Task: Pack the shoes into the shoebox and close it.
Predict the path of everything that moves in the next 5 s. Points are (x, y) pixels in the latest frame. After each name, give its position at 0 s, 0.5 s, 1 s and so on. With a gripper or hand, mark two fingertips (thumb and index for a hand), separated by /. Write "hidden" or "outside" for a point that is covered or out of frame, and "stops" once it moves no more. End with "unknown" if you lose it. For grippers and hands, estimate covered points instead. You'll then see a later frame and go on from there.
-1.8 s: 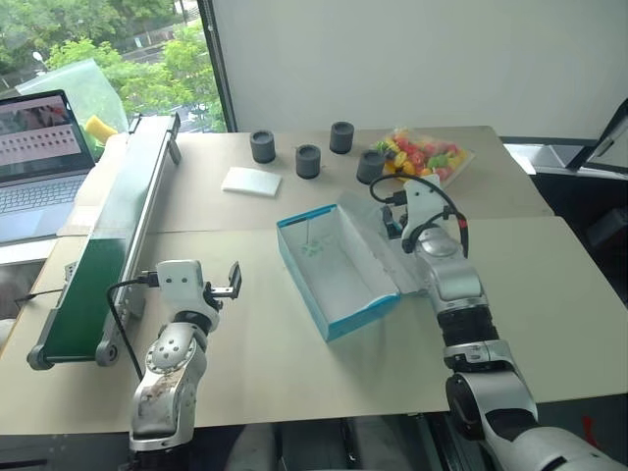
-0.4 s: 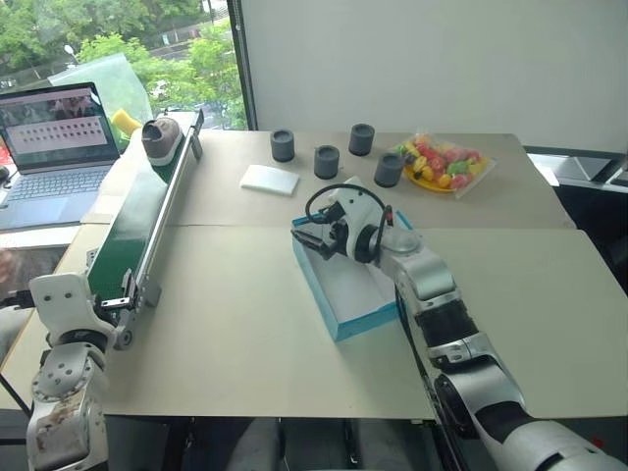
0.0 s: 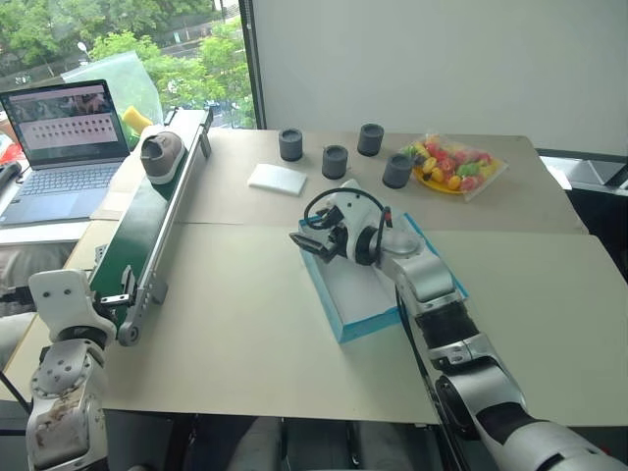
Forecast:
gray sneaker with white sole: (163, 157) (146, 189) (128, 225) (107, 264) (101, 239) (259, 197) (274, 200) (290, 203) (320, 208) (351, 212) (361, 242)
gray sneaker with white sole: hidden hidden hidden hidden hidden hidden hidden hidden hidden (13, 255) (16, 237)
left gripper: (64, 273)/(129, 265) (65, 277)/(129, 270) (71, 275)/(130, 275) (86, 273)/(123, 284) (94, 247)/(118, 253) (249, 216)/(272, 226) (263, 219)/(288, 229) (271, 225)/(298, 236) (269, 245)/(299, 265) (266, 265)/(300, 294) (244, 256)/(284, 284)
right gripper: (309, 215)/(289, 235) (308, 217)/(289, 238) (306, 218)/(286, 238) (308, 217)/(289, 236) (309, 216)/(289, 235) (280, 228)/(275, 234) (282, 207)/(283, 215) (289, 200)/(294, 206) (318, 202)/(323, 209) (347, 205)/(351, 211) (348, 204)/(351, 211)
human hand: outside (19, 283)/(23, 305) (19, 279)/(20, 299) outside outside outside outside outside outside (4, 264)/(29, 265) (10, 242)/(38, 251)

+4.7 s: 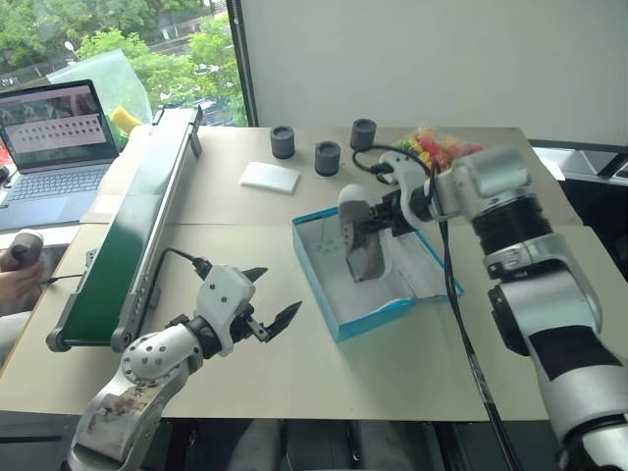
gray sneaker with white sole: (361, 234) (361, 247) (360, 260) (360, 263) stops
gray sneaker with white sole: (22, 252) (13, 228) (4, 203) (69, 139) (161, 130) (147, 155) (133, 184) (118, 221) (102, 255) (101, 250) (112, 252)
left gripper: (268, 268)/(302, 301) (228, 249)/(272, 272) (188, 230)/(242, 242) (124, 249)/(185, 248) (87, 279)/(146, 278) (84, 281)/(143, 281) (77, 281)/(135, 287) (73, 282)/(132, 287) (72, 285)/(122, 289) (83, 272)/(108, 274) (110, 264)/(137, 264)
right gripper: (357, 223)/(360, 229) (342, 192)/(345, 199) (328, 160)/(331, 169) (305, 192)/(289, 210) (292, 255)/(265, 283) (286, 260)/(261, 291) (286, 257)/(263, 288) (283, 261)/(260, 294) (286, 259)/(263, 291) (289, 250)/(264, 279) (290, 243)/(268, 263)
human hand: (8, 255)/(42, 263) (11, 234)/(35, 243) (15, 212)/(29, 224) (24, 157)/(40, 166) (22, 163)/(34, 168) (41, 282)/(49, 275) (35, 286)/(44, 278) (34, 280)/(45, 272) (36, 279)/(48, 271) (32, 274)/(46, 266) (25, 276)/(38, 268)

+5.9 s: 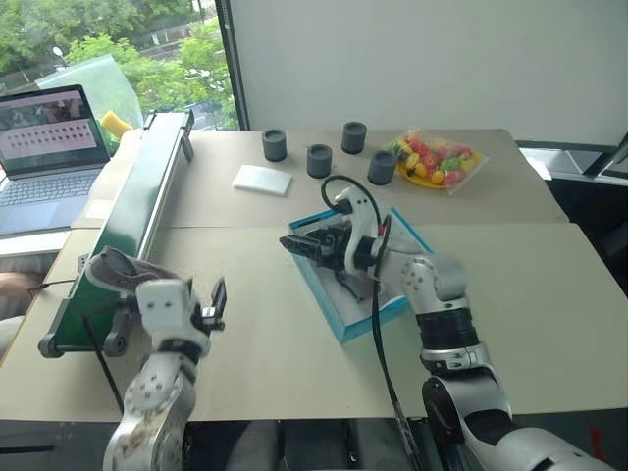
gray sneaker with white sole: (135, 277) (142, 278) (143, 277) (147, 270) (158, 270) (196, 267) (242, 262) (287, 253) (288, 253) (289, 253) (321, 237)
left gripper: (168, 280)/(222, 278) (142, 293)/(199, 297) (150, 282)/(193, 283) (163, 279)/(184, 281) (174, 276)/(186, 275) (198, 275)/(207, 276) (235, 273)/(244, 276) (275, 267)/(284, 271) (274, 266)/(284, 270) (274, 266)/(284, 270) (261, 273)/(281, 288)
right gripper: (289, 235)/(279, 240) (290, 234)/(280, 240) (293, 233)/(284, 238) (295, 233)/(285, 239) (295, 234)/(285, 239) (292, 231)/(284, 236) (289, 226)/(283, 231) (283, 236)/(279, 241) (283, 236)/(283, 241) (283, 235)/(286, 241) (315, 220)/(319, 226)

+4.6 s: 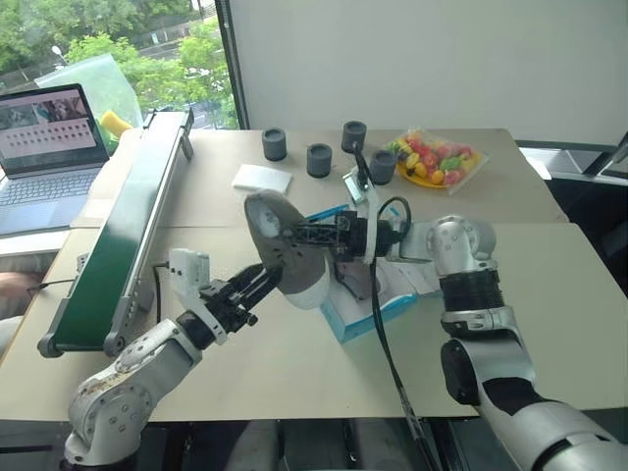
gray sneaker with white sole: (356, 264) (355, 263) (356, 263) (357, 265) (355, 266) (355, 265) (354, 265) (353, 265) (334, 261) (333, 254) (321, 254)
gray sneaker with white sole: (286, 249) (329, 234) (340, 269) (341, 279) (338, 280) (337, 280) (337, 281) (333, 279) (307, 274) (309, 265) (299, 265)
blue shoebox with hinged lid: (363, 267) (361, 266) (363, 267) (363, 268) (361, 269) (360, 268) (359, 267) (360, 267) (352, 260) (338, 253) (328, 253)
left gripper: (267, 263)/(283, 269) (260, 275)/(280, 293) (255, 276)/(277, 296) (253, 273)/(276, 293) (256, 272)/(278, 292) (258, 270)/(280, 290) (261, 268)/(282, 289) (261, 267)/(282, 287) (263, 266)/(283, 287) (259, 261)/(279, 283) (258, 259)/(278, 281)
right gripper: (282, 232)/(286, 237) (323, 218)/(327, 224) (334, 257)/(338, 263) (328, 279)/(333, 285) (347, 287)/(351, 293) (387, 297)/(387, 303) (427, 308)/(423, 312) (414, 311)/(411, 316) (380, 301)/(377, 306) (391, 298)/(388, 303) (381, 303)/(378, 311)
human hand: (28, 291)/(41, 280) (26, 295)/(38, 282) (27, 294)/(39, 282) (29, 296)/(41, 284) (27, 297)/(39, 286) (27, 296)/(39, 284) (27, 295)/(39, 283) (29, 292)/(42, 281) (29, 292)/(42, 281) (33, 289)/(46, 278) (19, 301)/(31, 288)

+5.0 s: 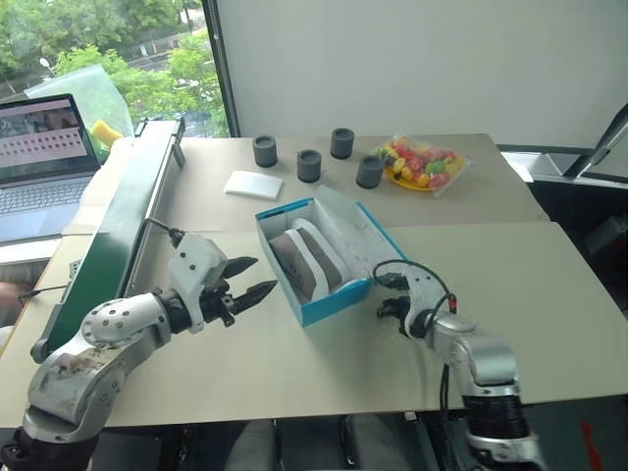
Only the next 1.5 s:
blue shoebox with hinged lid: (328, 253) (331, 252) (321, 254) (309, 258)
right gripper: (381, 303)/(378, 311) (399, 272)/(404, 275) (351, 246)/(353, 248) (291, 218)/(287, 223)

